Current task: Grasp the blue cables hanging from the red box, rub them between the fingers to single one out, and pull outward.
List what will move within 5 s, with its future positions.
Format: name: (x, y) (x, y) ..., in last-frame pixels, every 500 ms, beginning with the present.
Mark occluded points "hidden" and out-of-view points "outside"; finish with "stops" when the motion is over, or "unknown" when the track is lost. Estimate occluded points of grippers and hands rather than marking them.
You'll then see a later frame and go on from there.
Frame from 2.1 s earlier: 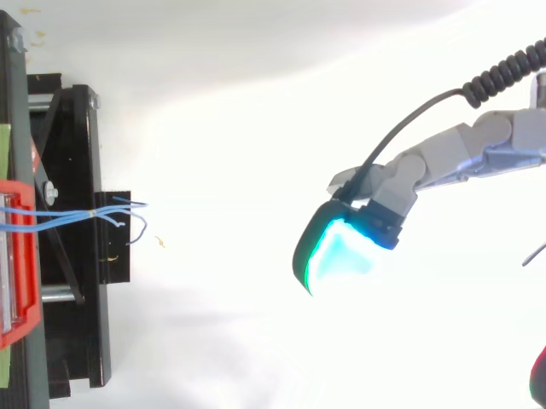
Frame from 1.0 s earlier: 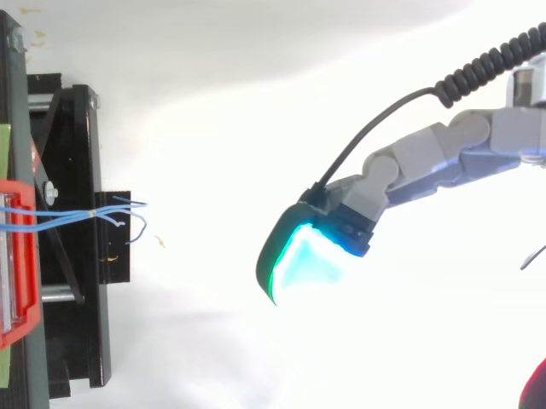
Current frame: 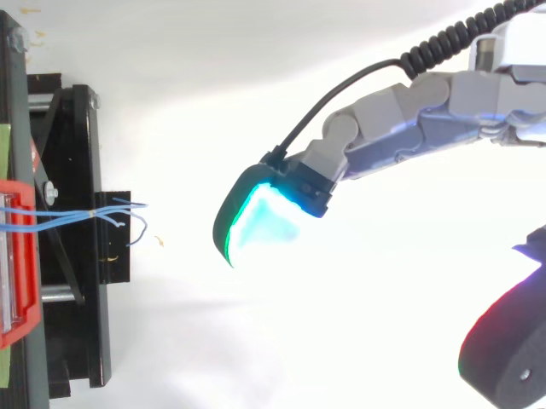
robot's hand: (389, 286) (365, 241) (304, 201) (265, 187) (253, 172) (243, 155) (217, 165) (196, 169) (191, 159) (193, 148) (169, 181)

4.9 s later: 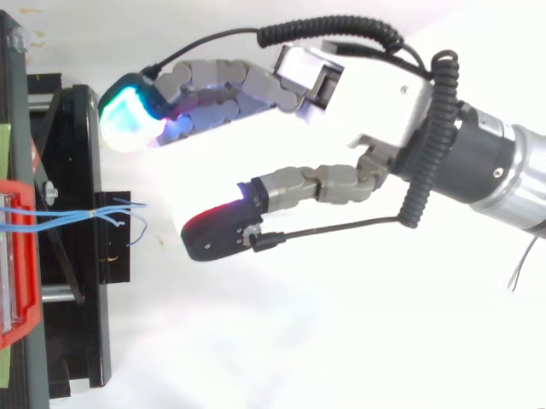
blue cable bundle: (73, 218) (73, 218) (73, 222) (75, 254) (76, 258) (81, 267) (88, 260) (90, 242) (88, 236) (86, 233) (84, 230)
robot's hand: (177, 172) (136, 203) (122, 240) (124, 294) (128, 299) (116, 315) (118, 314) (125, 287) (135, 250) (120, 256) (126, 260)

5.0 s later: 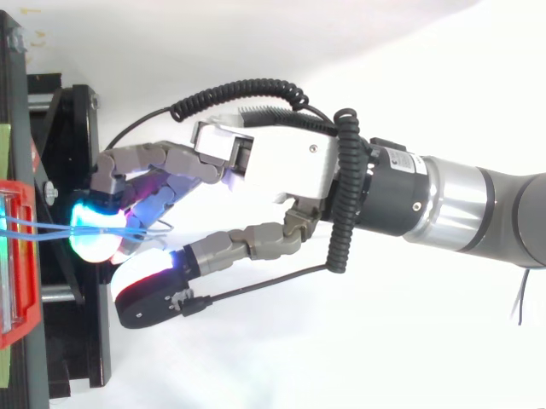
blue cable bundle: (84, 230) (83, 229) (83, 229) (86, 230) (87, 228) (93, 224) (90, 222) (89, 222) (92, 218) (96, 216) (97, 218)
robot's hand: (126, 260) (123, 254) (122, 255) (118, 266) (112, 250) (135, 243) (129, 235) (117, 232) (129, 230) (147, 222) (143, 225)

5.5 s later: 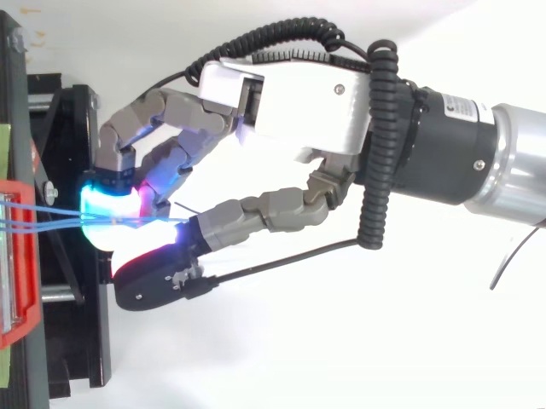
blue cable bundle: (97, 221) (96, 220) (99, 219) (100, 216) (99, 212) (102, 209) (106, 212) (105, 217) stops
robot's hand: (137, 237) (135, 234) (138, 229) (150, 249) (127, 225) (128, 217) (132, 217) (142, 245) (144, 245) (123, 222) (127, 220)

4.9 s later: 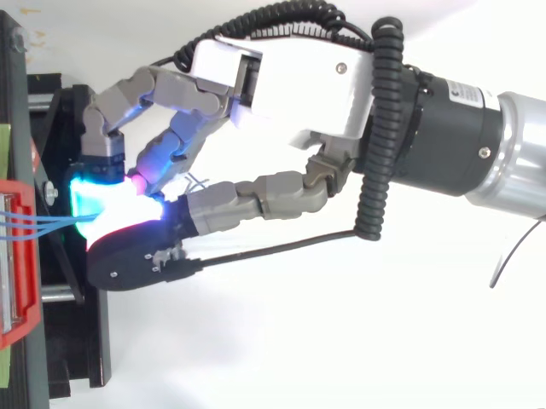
blue cable bundle: (105, 216) (110, 222) (127, 226) (124, 231) (124, 225) (126, 226) (131, 236) (136, 239) (135, 236) (134, 237) (136, 230)
robot's hand: (126, 218) (129, 225) (165, 246) (191, 248) (187, 250) (171, 229) (200, 254) (209, 258) (194, 246) (185, 242) (193, 232)

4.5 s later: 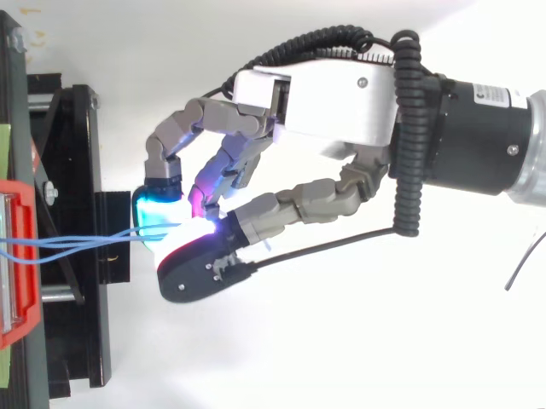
blue cable bundle: (134, 237) (136, 230) (134, 233) (131, 238) (128, 241) (120, 245) (121, 245) (125, 244) (125, 244) (126, 244) (131, 239)
robot's hand: (185, 242) (193, 232) (206, 231) (211, 238) (221, 248) (202, 236) (200, 229) (207, 236) (220, 246) (198, 231) (200, 227)

